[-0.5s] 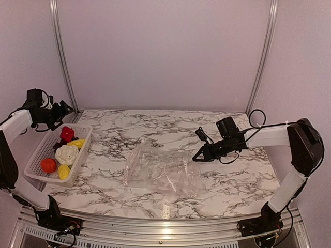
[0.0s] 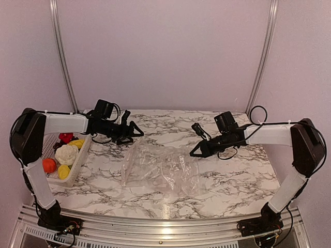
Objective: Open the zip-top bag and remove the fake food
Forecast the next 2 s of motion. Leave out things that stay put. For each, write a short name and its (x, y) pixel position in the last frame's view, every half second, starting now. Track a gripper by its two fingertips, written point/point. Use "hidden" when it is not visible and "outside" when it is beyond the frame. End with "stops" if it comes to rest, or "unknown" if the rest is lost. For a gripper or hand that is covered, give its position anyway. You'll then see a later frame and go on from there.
clear zip-top bag: (160, 167) (164, 162) (167, 150) stops
robot's left gripper: (132, 140)/(143, 134) (141, 144)/(141, 144) (141, 129)/(144, 126) (122, 124)/(134, 115) (87, 99)/(101, 89)
robot's right gripper: (190, 155)/(190, 155) (198, 148)/(198, 148) (199, 137)/(200, 137) (200, 130)/(210, 131) (219, 102)/(232, 105)

